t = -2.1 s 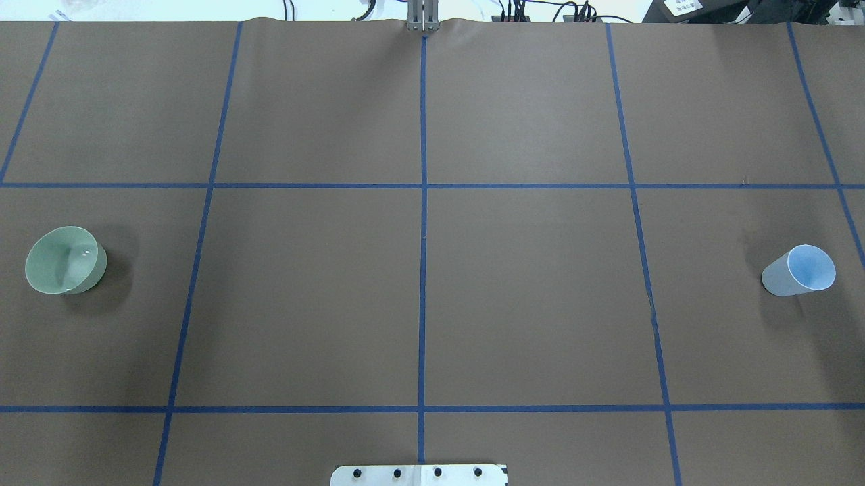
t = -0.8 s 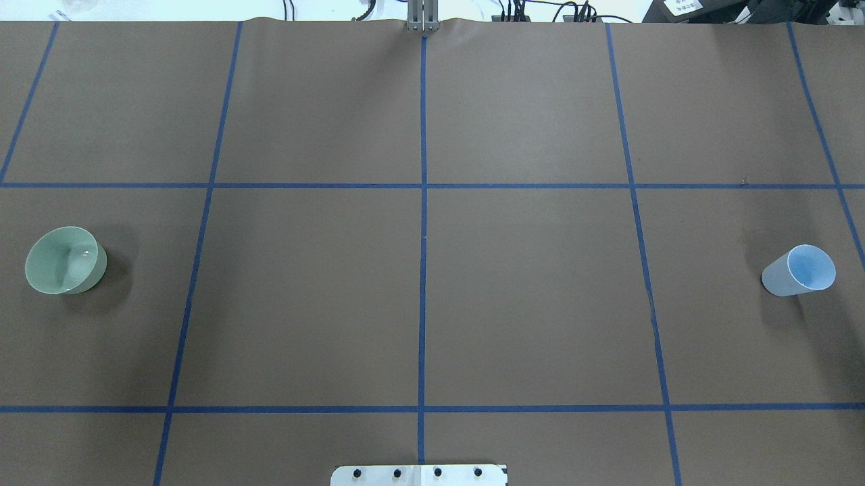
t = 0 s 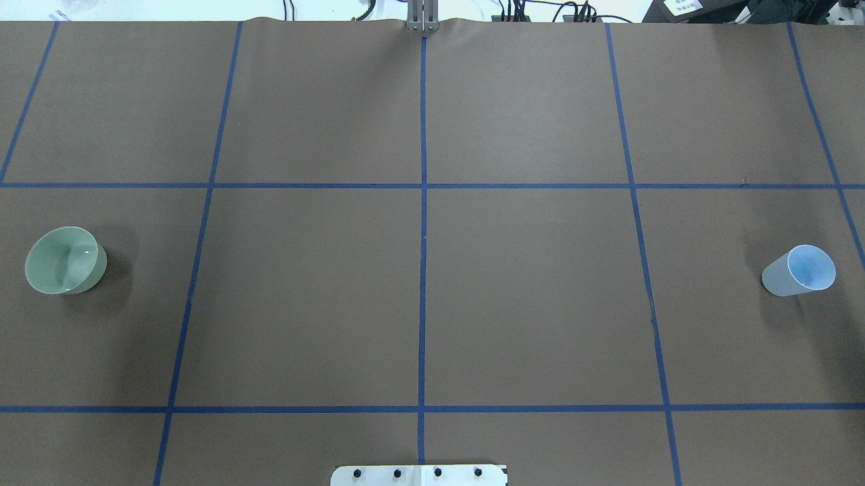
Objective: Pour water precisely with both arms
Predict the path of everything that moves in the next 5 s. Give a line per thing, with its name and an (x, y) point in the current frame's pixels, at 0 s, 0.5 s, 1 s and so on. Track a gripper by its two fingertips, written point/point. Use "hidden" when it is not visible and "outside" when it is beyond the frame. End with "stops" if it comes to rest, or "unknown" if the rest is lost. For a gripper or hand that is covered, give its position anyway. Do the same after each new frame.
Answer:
pale green bowl: (66, 261) (66, 261) (66, 261) (66, 261) (67, 262) (76, 262) (138, 231) (252, 203) (375, 222) (428, 243) (435, 247)
robot's left gripper: outside outside outside/(41, 216) outside/(39, 255) (20, 256)/(45, 264) (52, 258)/(53, 258) (109, 220)/(109, 220) (228, 199)/(229, 199) (356, 223)/(357, 223) (405, 245)/(406, 245) (394, 234)/(417, 234)

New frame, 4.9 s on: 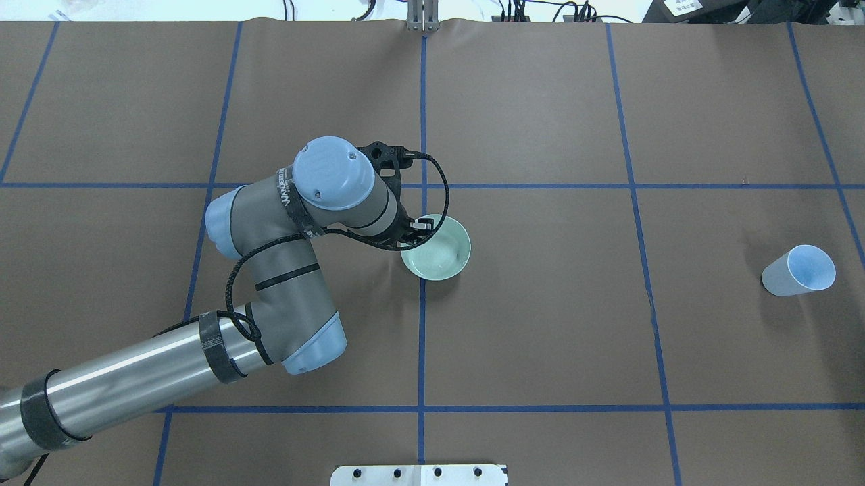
robot's left gripper: (401, 241)/(413, 242) (353, 194)/(404, 195) (208, 173)/(262, 188) (34, 136)/(85, 162) outside outside outside outside outside stops
robot's right gripper: outside outside outside outside (820, 194)/outside (801, 211)/outside (787, 241)/(849, 269) (778, 267)/(837, 297) (764, 275)/(819, 304) (769, 277)/(822, 306) (773, 267)/(825, 297)

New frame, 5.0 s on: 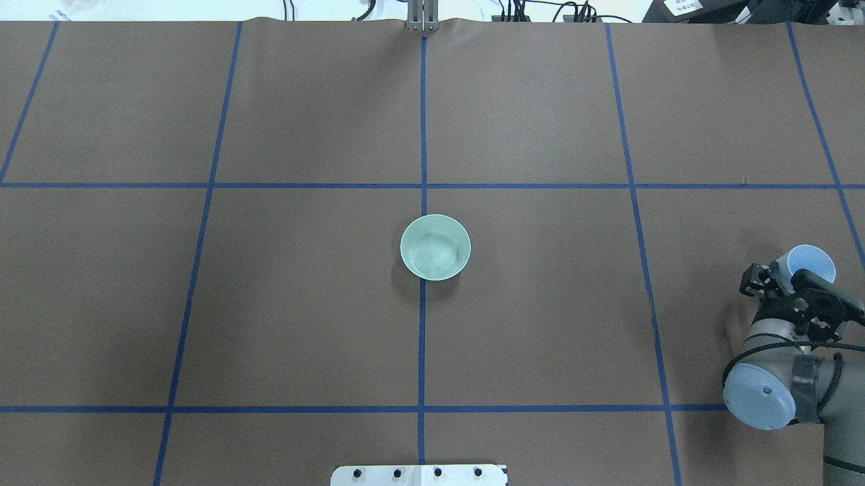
light blue cup: (799, 270) (810, 271) (820, 273) (826, 268) (830, 251) hidden (653, 150) (612, 170) (545, 204) (515, 225) (495, 240)
robot's right gripper: (773, 267)/(824, 297) (790, 258)/(841, 289) (802, 256)/(852, 287) (810, 255)/(852, 280) (809, 230)/(849, 253) (741, 178)/(781, 198) (661, 145)/(704, 155) (574, 165)/(615, 156) (524, 212)/(557, 189) (496, 243)/(520, 211) (476, 255)/(499, 222)

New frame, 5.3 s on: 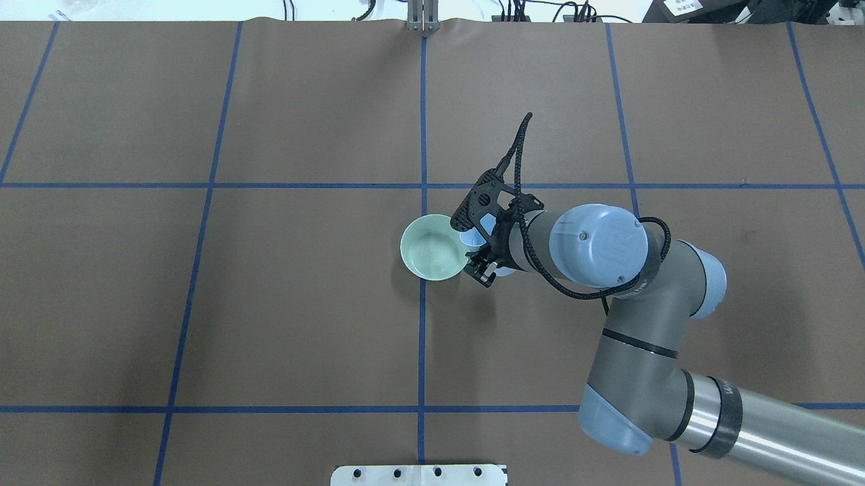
light blue cup: (488, 246) (483, 246) (478, 245) (473, 244) (467, 245) (464, 247) (462, 249) (461, 251) (460, 252) (452, 223) (460, 166)
robot's right gripper: (470, 256)/(493, 223) (466, 255)/(489, 222) (462, 255)/(485, 221) (453, 253)/(475, 220) (450, 255)/(473, 222) (452, 257)/(474, 224) (456, 262)/(477, 228) (458, 268)/(477, 233) (449, 263)/(468, 228) (430, 230)/(459, 202) (437, 164)/(473, 146)

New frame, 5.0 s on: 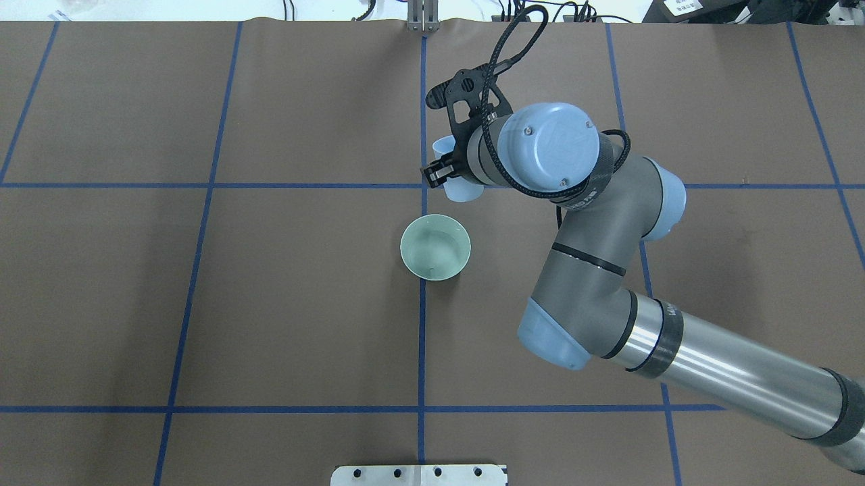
light blue cup: (459, 167) (516, 100) (597, 86) (682, 116) (724, 167) (726, 192) stops
robot's right gripper: (436, 165)/(473, 147) (495, 92)/(534, 81) (569, 73)/(609, 68) (664, 109)/(702, 105) (704, 166)/(741, 162) (703, 188)/(739, 183) (698, 192)/(746, 185) (695, 181)/(745, 173) (709, 170)/(760, 162) (723, 146)/(773, 136) (763, 125)/(810, 114)

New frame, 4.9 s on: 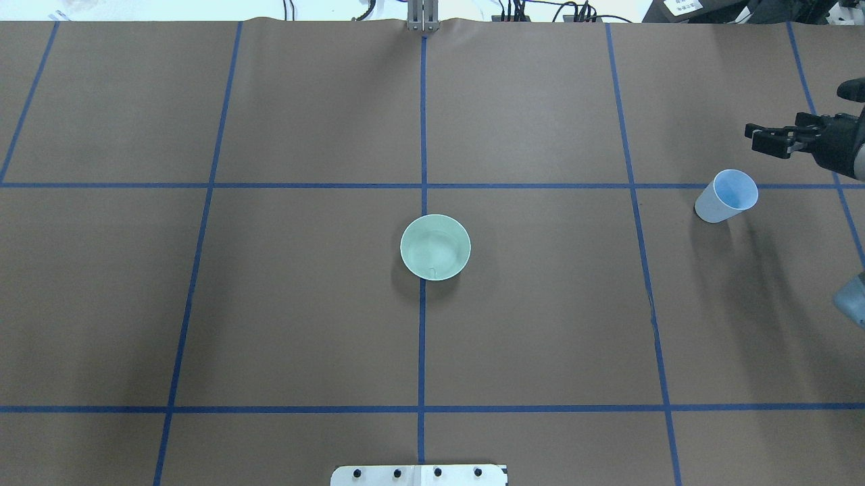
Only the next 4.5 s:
robot's left gripper: outside outside outside (91, 125)/(147, 128) (235, 182)/(290, 183) (327, 214)/(380, 212) (352, 239)/(404, 237) (371, 244)/(419, 239) (385, 250)/(418, 247) (408, 246)/(409, 246)
robot's right gripper: (747, 129)/(795, 118) (813, 126)/(860, 112) outside outside outside outside stops

